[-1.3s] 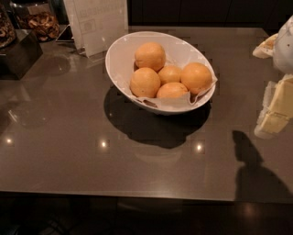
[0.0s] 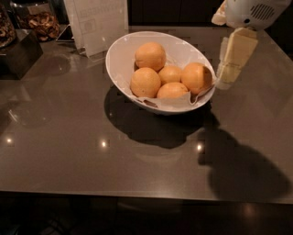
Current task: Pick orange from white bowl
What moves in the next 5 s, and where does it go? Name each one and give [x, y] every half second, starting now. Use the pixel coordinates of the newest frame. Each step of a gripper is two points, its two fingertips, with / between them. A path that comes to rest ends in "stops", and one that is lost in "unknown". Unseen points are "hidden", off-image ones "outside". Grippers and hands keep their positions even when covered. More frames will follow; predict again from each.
robot gripper: [222, 86]/[214, 21] [220, 83]/[214, 18] [213, 80]/[210, 20] [205, 84]/[200, 32] [201, 88]/[196, 39] [198, 92]/[195, 45] [195, 89]/[193, 53] [194, 89]/[193, 56] [199, 94]/[198, 50] [198, 95]/[197, 56] [198, 96]/[195, 58]

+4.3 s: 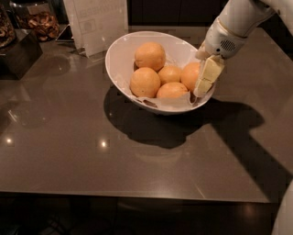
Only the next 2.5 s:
orange: [196, 78] [196, 78] [196, 77] [196, 77] [196, 77] [200, 61]
robot gripper: [198, 95]/[197, 56] [198, 96]/[196, 58] [197, 95]/[195, 60] [196, 94]/[196, 62] [196, 93]/[196, 63] [201, 81]/[200, 46]

